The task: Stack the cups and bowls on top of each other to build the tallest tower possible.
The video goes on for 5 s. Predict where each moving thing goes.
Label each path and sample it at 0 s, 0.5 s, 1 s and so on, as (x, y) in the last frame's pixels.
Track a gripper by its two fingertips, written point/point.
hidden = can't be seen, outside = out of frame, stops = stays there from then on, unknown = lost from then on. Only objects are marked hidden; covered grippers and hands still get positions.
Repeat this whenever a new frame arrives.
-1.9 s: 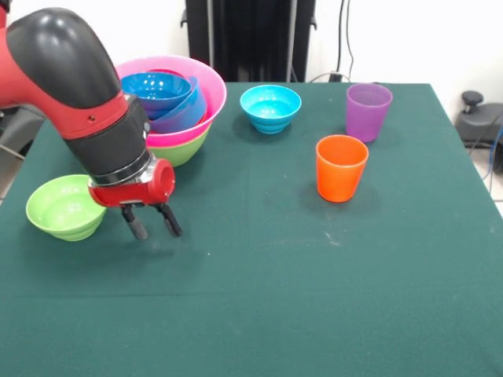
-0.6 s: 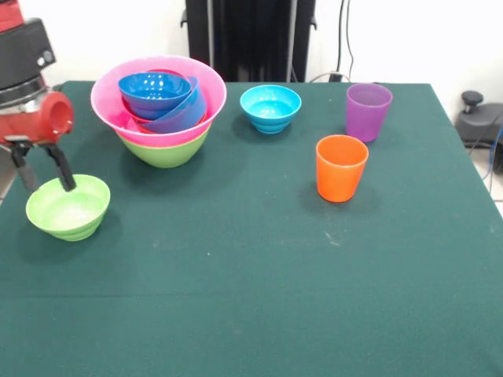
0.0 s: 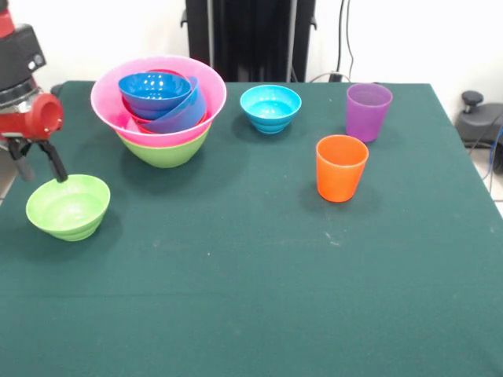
small green bowl: (68, 207) (68, 207) (85, 200) (84, 210) stops
gripper: (67, 181)/(43, 181) (100, 192)/(78, 192) (120, 205)/(98, 206) (118, 212)/(95, 213) (110, 208)/(84, 209) (95, 197)/(67, 198) (95, 197)/(66, 198) (98, 196)/(69, 197) (113, 193)/(84, 194) (120, 191)/(91, 193) (130, 195)/(102, 197)

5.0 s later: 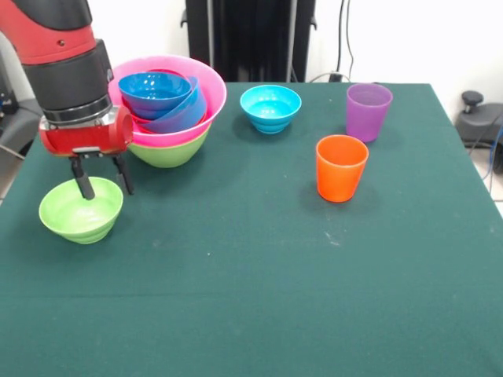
small green bowl: (81, 210) (81, 210) (98, 207) (96, 210) (91, 198) (67, 127) (63, 70) (90, 29) (120, 13) (136, 23) (160, 70)
gripper: (130, 195)/(102, 197) (150, 201)/(124, 204) (145, 208)/(145, 208) (140, 214)/(140, 214) (122, 177)/(122, 177) (91, 98)/(91, 98) (82, 33)/(82, 33) outside outside outside (189, 16)/(178, 17)

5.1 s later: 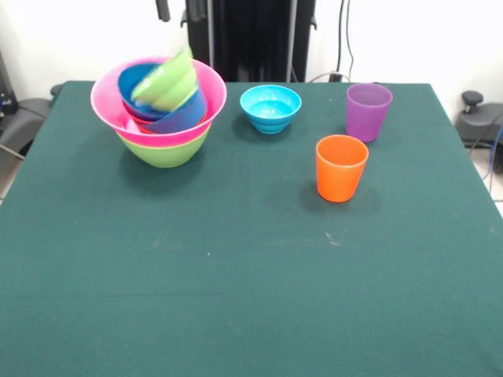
small green bowl: (166, 81) (156, 90) stops
gripper: (197, 17)/(175, 18) (215, 21)/(186, 22) (237, 29)/(209, 30) (295, 44)/(266, 45) (317, 58)/(288, 57) (295, 78)/(266, 75) (285, 97)/(258, 94) (282, 109)/(257, 106) (278, 111)/(254, 107) (292, 95)/(268, 91) (307, 88)/(283, 84)

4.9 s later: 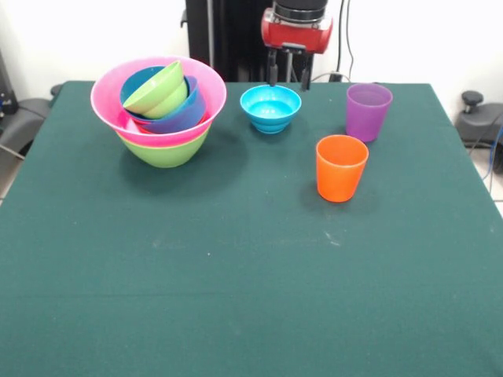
small turquoise bowl: (270, 109) (270, 109) (270, 109) (268, 109) (265, 110) (265, 94) (263, 52) (260, 8) hidden (171, 0) (154, 11)
gripper: (306, 87)/(281, 84) (307, 98)/(284, 94) (310, 107)/(287, 104) (308, 111)/(288, 107) (296, 110)/(296, 110) (300, 87)/(300, 87) (295, 37)/(295, 37) outside outside outside outside

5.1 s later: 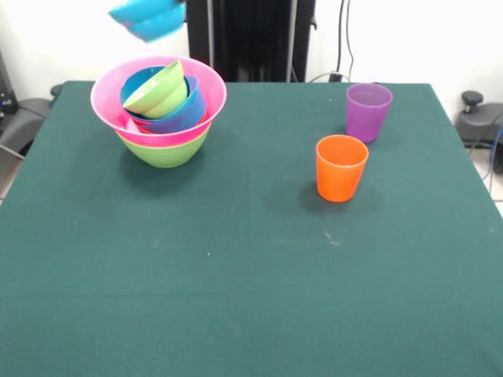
small turquoise bowl: (149, 14) (154, 71) (160, 102) (158, 105) (143, 91) (130, 76) (138, 64) (156, 92) (158, 100) stops
gripper: (176, 3)/(176, 3) (188, 71)/(188, 71) (197, 102)/(197, 102) (192, 100)/(192, 100) (173, 81)/(173, 81) (161, 61)/(161, 61) (173, 51)/(173, 51) (188, 46)/(178, 45) (197, 48)/(170, 44) (200, 49)/(172, 45) (243, 38)/(212, 35)

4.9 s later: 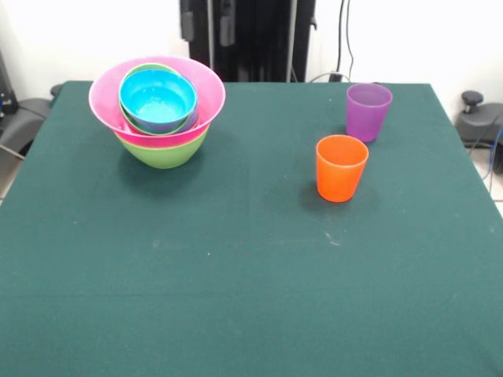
gripper: (226, 41)/(197, 38) (296, 38)/(263, 36) (342, 47)/(306, 46) (357, 81)/(318, 80) (351, 119)/(313, 117) (354, 140)/(318, 138) (353, 165)/(318, 162) (333, 177)/(300, 172) (344, 143)/(309, 137) (405, 110)/(366, 105) (404, 124)/(367, 118)

